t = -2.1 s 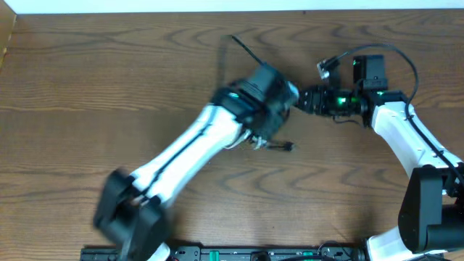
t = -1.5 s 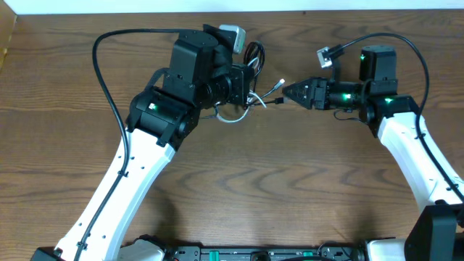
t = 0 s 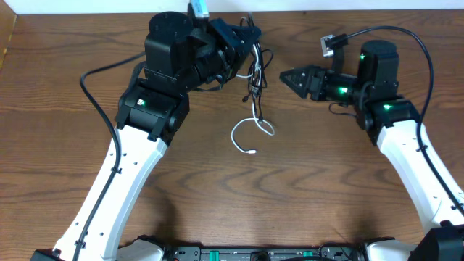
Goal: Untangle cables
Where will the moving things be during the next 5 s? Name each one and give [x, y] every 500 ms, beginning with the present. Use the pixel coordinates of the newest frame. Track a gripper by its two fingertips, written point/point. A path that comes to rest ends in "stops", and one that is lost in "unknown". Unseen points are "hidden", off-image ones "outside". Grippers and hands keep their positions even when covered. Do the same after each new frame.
white cable: [252, 113] [264, 106] [284, 101] [272, 104] [257, 109] [264, 115] [264, 116] [265, 115] [262, 115] [260, 116] [267, 111]
short black cable: [257, 71] [270, 75] [287, 82] [275, 83] [262, 84] [270, 88] [267, 91] [267, 92] [264, 95] [260, 97] [264, 92]
long black cable: [257, 77] [269, 83] [287, 93] [274, 94] [259, 92] [267, 97] [265, 104] [265, 103] [261, 105] [257, 106] [261, 102]
robot's left gripper: [260, 32]/[261, 31] [276, 42]/[277, 41] [283, 42]/[283, 42] [281, 55]/[282, 55] [275, 59]/[276, 58] [272, 50]/[272, 49] [271, 48]/[271, 47] [271, 48]/[271, 47] [270, 53]/[270, 52] [266, 52]/[267, 51] [263, 62]/[264, 61]
robot's right gripper: [280, 75]/[291, 77] [259, 86]/[271, 91] [282, 115]/[297, 123] [320, 119]/[334, 127] [316, 80]/[331, 82] [282, 86]/[291, 76] [266, 87]/[276, 76] [283, 87]/[288, 75] [267, 89]/[269, 75] [252, 81]/[256, 75] [261, 76]/[261, 76]

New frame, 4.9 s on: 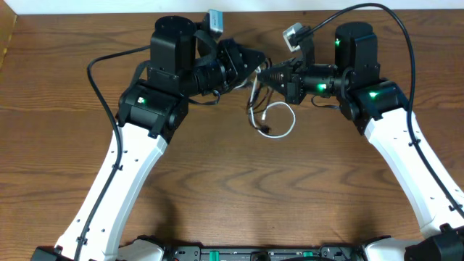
white cable: [265, 110] [276, 116] [283, 94] [239, 91] [157, 105] [158, 106] [183, 104] [183, 103] [187, 99] [208, 87] [275, 76]
short black cable: [261, 93] [276, 90] [300, 102] [313, 109] stops
long black cable: [258, 102] [274, 102] [318, 112] [309, 115] [306, 116] stops
robot's left gripper: [263, 58]/[264, 57] [262, 70]/[263, 70] [242, 41]/[243, 41] [164, 3]/[165, 3] outside [141, 9]/[142, 9] [175, 18]/[176, 17] [177, 22]/[176, 20] [173, 7]/[173, 5] [172, 3]/[172, 1] [172, 30]/[176, 12]
robot's right gripper: [260, 76]/[260, 76] [273, 77]/[273, 77] [317, 93]/[317, 93] [315, 106]/[315, 106] [317, 107]/[317, 107] [281, 95]/[308, 95] [272, 78]/[291, 62] [232, 101]/[242, 72] [187, 112]/[196, 83] [195, 92]/[195, 92] [265, 64]/[265, 64]

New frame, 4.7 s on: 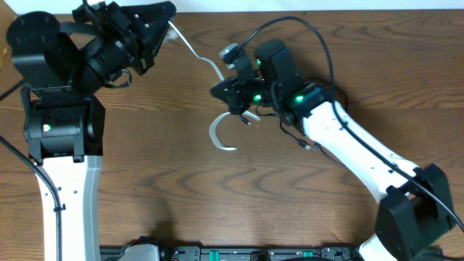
white cable: [216, 83] [314, 71] [379, 68] [427, 65] [432, 29] [454, 61] [460, 72] stops
robot's left gripper: [174, 10]/[174, 8] [170, 34]/[178, 10] [169, 39]/[180, 15] [169, 41]/[181, 18] [170, 41]/[181, 18] [169, 40]/[182, 19] [181, 46]/[197, 28] [258, 76]/[278, 73] [297, 97]/[318, 100] [305, 105]/[323, 108] [306, 91]/[322, 93]
robot's right gripper: [215, 91]/[215, 91] [315, 36]/[315, 36] outside outside outside outside outside [449, 29]/outside [412, 42]/[437, 61] [385, 45]/[415, 59] [383, 46]/[414, 59]

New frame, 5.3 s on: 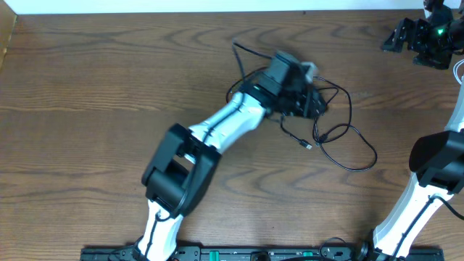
short black cable: [318, 110] [318, 110] [293, 93] [244, 92] [225, 87] [227, 81] [231, 79] [241, 86] [232, 81] [237, 79] [234, 84]
long black cable: [306, 117] [306, 117] [293, 119] [255, 126] [236, 131] [231, 135] [226, 138] stops
robot's left gripper: [312, 107]/[330, 111] [315, 112]/[316, 112] [293, 56]/[294, 56] [246, 2]/[248, 2] [251, 8]/[252, 9] [233, 3]/[234, 3] [237, 4]/[238, 3] [237, 1]/outside outside stops
robot's right gripper: [383, 46]/[414, 59] [383, 46]/[413, 59] [378, 47]/[410, 58] [363, 52]/[390, 60] [354, 54]/[379, 61] [310, 61]/[326, 57] [265, 71]/[270, 55] [250, 78]/[251, 51] [235, 71]/[236, 48] [258, 55]/[260, 33] [248, 63]/[243, 45]

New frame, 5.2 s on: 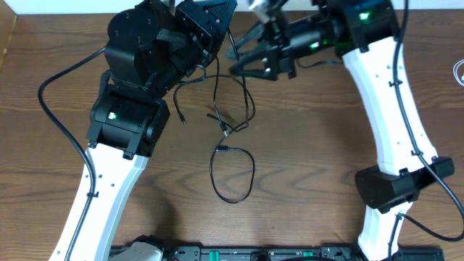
short black cable: [231, 87] [235, 80] [299, 44] [411, 63] [450, 130] hidden hidden hidden hidden hidden hidden
long black cable: [226, 138] [226, 138] [226, 138] [226, 138] [226, 138] [226, 138] [226, 138] [226, 138] [229, 133] [240, 109] [252, 85]
robot's left gripper: [233, 1]/outside [228, 24]/[230, 20] [217, 52]/[230, 42] [214, 60]/[230, 53] [214, 63]/[230, 57] [214, 63]/[230, 57] [214, 63]/[230, 57] [210, 90]/[231, 89] [229, 117]/[247, 124] [238, 132]/[241, 133] [253, 82]/[254, 82]
robot's right gripper: [231, 72]/[229, 60] [230, 60]/[230, 60] outside outside outside outside outside [406, 50]/[430, 71] [379, 57]/[407, 73] [379, 59]/[407, 74] [365, 47]/[381, 62]

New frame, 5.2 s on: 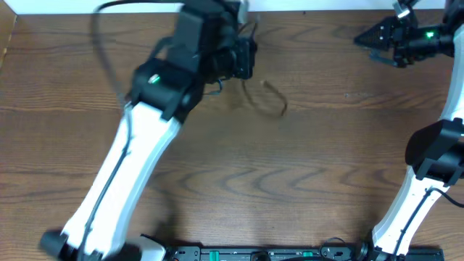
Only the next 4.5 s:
long black cable: [257, 75] [251, 74] [260, 74] [267, 72] [295, 66] [407, 38] [432, 53] [439, 66] [442, 74] [446, 82]
robot's left gripper: [255, 41]/[257, 41] [257, 11]/[258, 10] [258, 4]/[259, 2] [256, 5]/[257, 3] [240, 47]/[259, 30] [233, 61]/[257, 52] [234, 61]/[256, 52] [236, 62]/[258, 53] [239, 64]/[262, 56] [234, 61]/[260, 71]
robot's right gripper: [354, 40]/[365, 52] [313, 41]/[320, 29] [271, 46]/[274, 24] [248, 32]/[248, 32] outside outside outside outside [454, 28]/outside outside

